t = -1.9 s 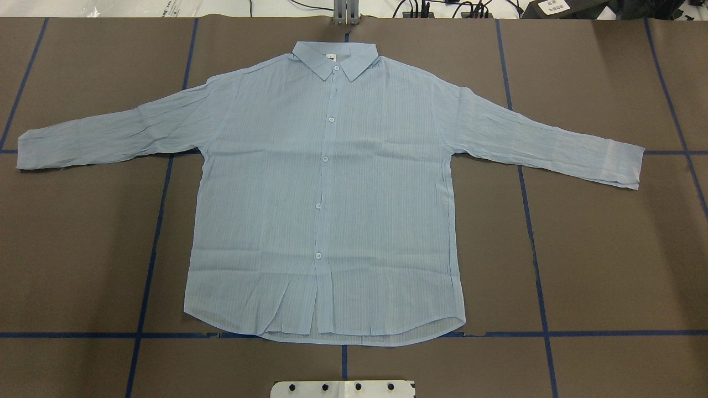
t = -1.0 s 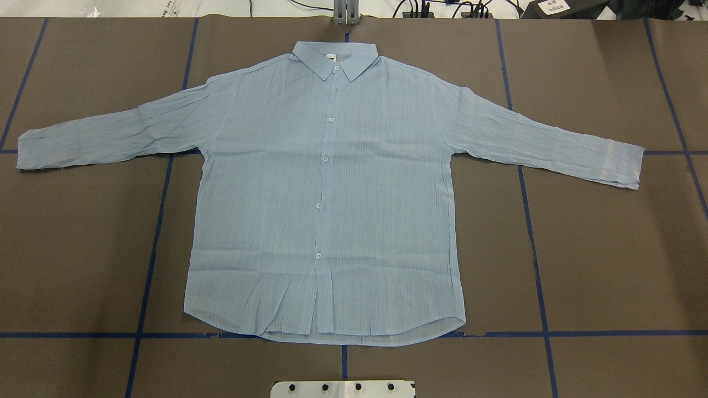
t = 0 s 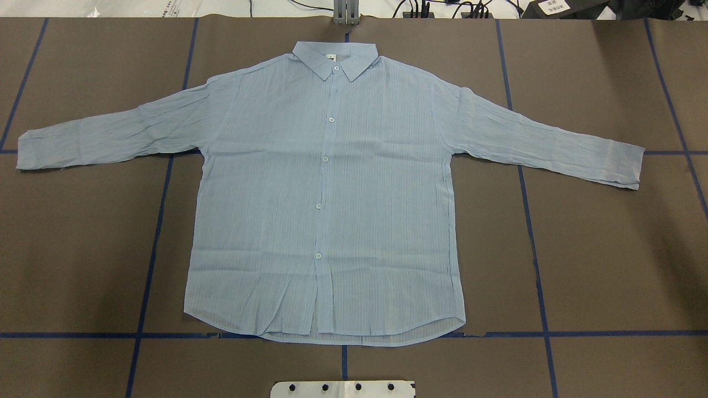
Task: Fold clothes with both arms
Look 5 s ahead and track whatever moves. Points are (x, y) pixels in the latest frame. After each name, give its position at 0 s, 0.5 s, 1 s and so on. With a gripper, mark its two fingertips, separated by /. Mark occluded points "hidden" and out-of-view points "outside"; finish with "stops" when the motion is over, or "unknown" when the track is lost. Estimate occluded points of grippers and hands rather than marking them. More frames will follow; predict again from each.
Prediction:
robot's right gripper: outside (665, 159)/(700, 149) (635, 167)/(668, 158) (622, 172)/(654, 164) (618, 172)/(645, 165) (620, 172)/(641, 166) (621, 173)/(642, 168) (623, 174)/(644, 169) (625, 175)/(643, 171) stops

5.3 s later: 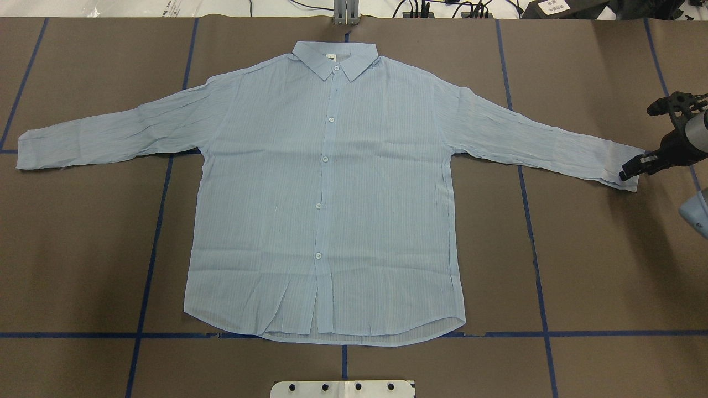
light blue button-up shirt: (327, 187) (327, 187) (327, 187) (328, 187) (329, 187) (330, 187) (327, 187) (320, 187) (313, 190) stops
robot's right gripper: (623, 176)/(647, 171) (623, 176)/(648, 171) (624, 177)/(649, 172) (628, 177)/(642, 174) (633, 175)/(634, 175) (634, 163)/(634, 163) (613, 131)/(614, 131) (506, 83)/(506, 83) (379, 56)/(380, 56) (327, 73)/(328, 72) (300, 102)/(301, 101)

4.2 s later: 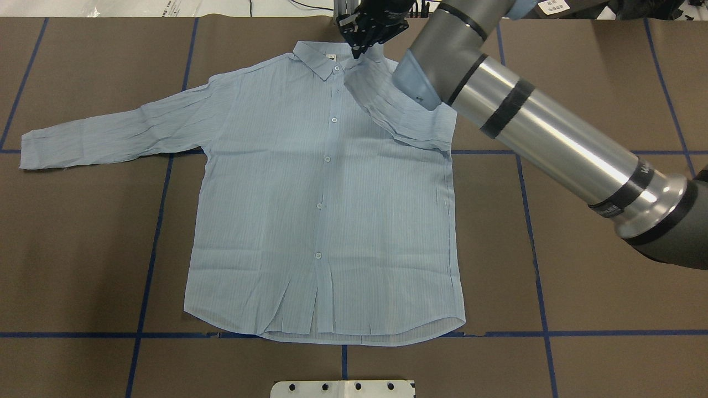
robot's left gripper: outside outside outside outside outside outside/(6, 135) outside/(22, 146) outside/(23, 147) outside/(36, 153) (7, 164)/(39, 158) (9, 166)/(37, 160)
robot's right gripper: (345, 59)/(346, 59) (316, 87)/(317, 87) (279, 114)/(292, 109) (256, 118)/(294, 107) (258, 110)/(300, 104) (289, 95)/(334, 91) (335, 80)/(381, 80) (366, 89)/(413, 85) stops

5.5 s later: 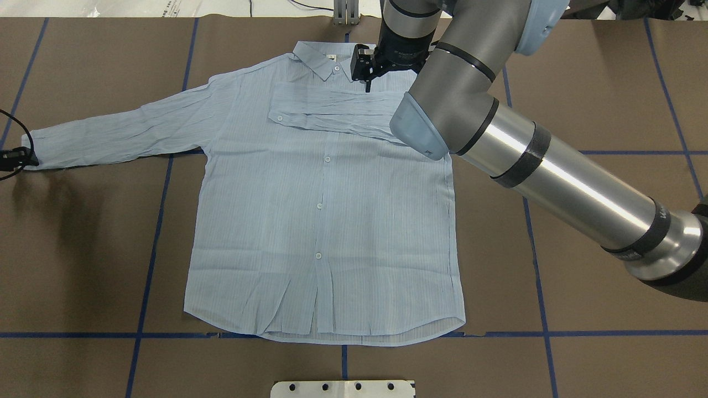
light blue button-up shirt: (310, 192) (307, 192) (307, 192) (312, 193) (317, 193) (324, 197) stops
robot's left gripper: (13, 165)/(35, 160) (21, 163)/(31, 161) (32, 155)/(34, 155) (48, 132)/(49, 132) (107, 70)/(109, 70) (229, 41)/(230, 41) (320, 64)/(321, 63) (334, 102)/(335, 102) (388, 127)/(390, 125) (375, 139)/(403, 120) (341, 119)/(375, 97)
robot's right gripper: (369, 89)/(416, 86) (368, 89)/(415, 86) (371, 91)/(418, 88) (385, 100)/(432, 97) (431, 117)/(476, 113) (509, 129)/(554, 122) (546, 130)/(591, 122) (545, 129)/(590, 121) (543, 129)/(588, 121) (541, 128)/(586, 120) (536, 127)/(580, 120)

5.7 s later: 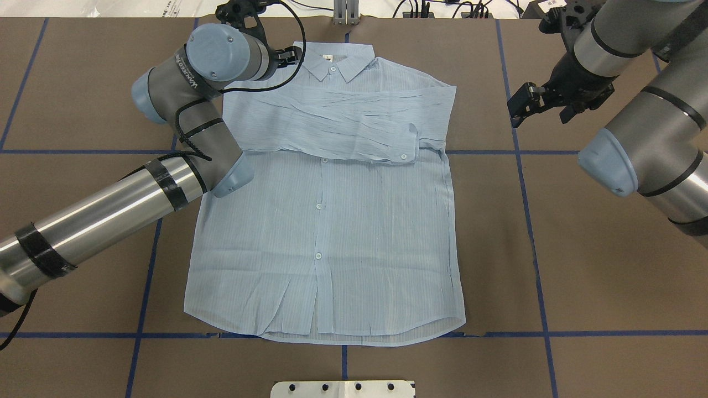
robot's left gripper: (259, 67)/(293, 60) (234, 68)/(266, 65) (229, 78)/(258, 75) (231, 84)/(256, 82) (239, 86)/(247, 86) (231, 80)/(231, 80) (202, 80)/(202, 80) (193, 75)/(194, 75) (188, 62)/(220, 62) (164, 101)/(201, 101) (114, 152)/(155, 151)
robot's right gripper: (514, 124)/(559, 119) (510, 127)/(555, 123) (509, 129)/(554, 125) (509, 130)/(554, 125) (509, 129)/(554, 125) (508, 129)/(553, 124) (508, 129)/(553, 124) (509, 129)/(553, 124) (509, 130)/(554, 125) (500, 143)/(546, 142) (474, 199)/(519, 200)

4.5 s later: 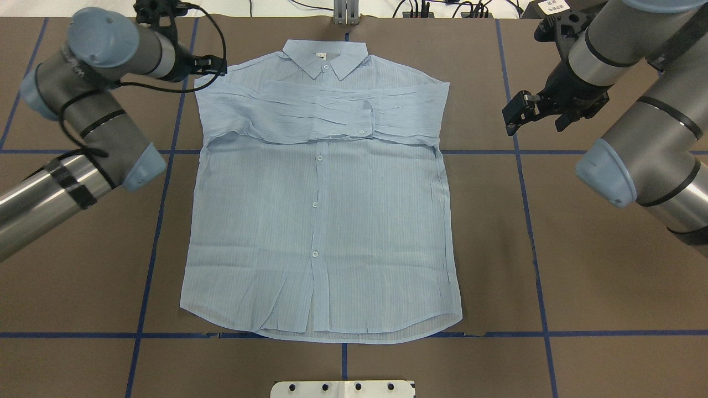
robot's left gripper: (164, 101)/(202, 101) (114, 152)/(155, 150) (139, 213)/(177, 201) (165, 240)/(202, 225) stops
robot's right gripper: (500, 143)/(546, 141) (474, 198)/(519, 199) (447, 255)/(492, 255) (434, 293)/(479, 292) (435, 301)/(477, 300) (442, 304)/(476, 303) (447, 306)/(477, 305) (450, 310)/(473, 310) (457, 312)/(463, 312) (456, 312)/(464, 312) (450, 311)/(472, 311)

